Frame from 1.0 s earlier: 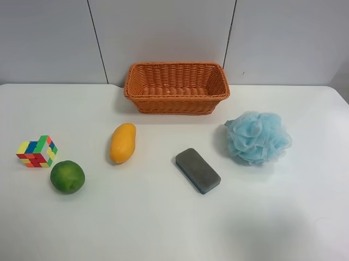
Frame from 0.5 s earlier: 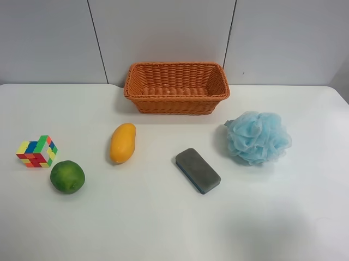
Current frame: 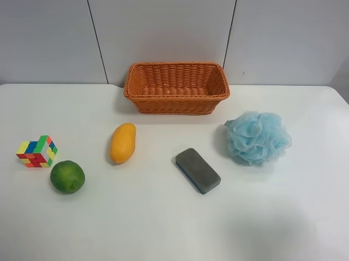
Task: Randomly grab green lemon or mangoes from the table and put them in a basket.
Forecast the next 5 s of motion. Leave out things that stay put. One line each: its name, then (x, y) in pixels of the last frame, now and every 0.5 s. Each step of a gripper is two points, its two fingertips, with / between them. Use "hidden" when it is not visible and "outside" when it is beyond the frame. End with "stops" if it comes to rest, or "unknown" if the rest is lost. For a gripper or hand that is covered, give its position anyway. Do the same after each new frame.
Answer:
yellow mango: (123, 143) (123, 143) (123, 143) (123, 143) (122, 143) (122, 144) (127, 145) (125, 121) (145, 25) (150, 48) (155, 72)
black robot gripper: outside outside (119, 101)/(80, 93) (125, 114)/(87, 105) (135, 136)/(98, 126) (144, 157)/(109, 146) (137, 156)/(116, 146) (137, 133)/(115, 123) (159, 39)/(144, 31) (163, 56)/(156, 48) (168, 73)/(168, 65)

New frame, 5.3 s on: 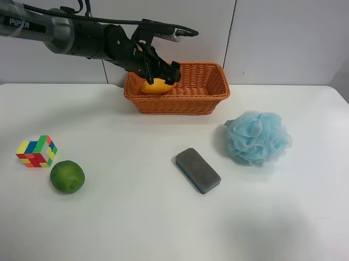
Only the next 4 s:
yellow mango: (159, 86) (165, 90) (165, 90) stops
black robot gripper: (171, 84)/(176, 76) (172, 57)/(164, 55) outside outside outside outside outside outside outside

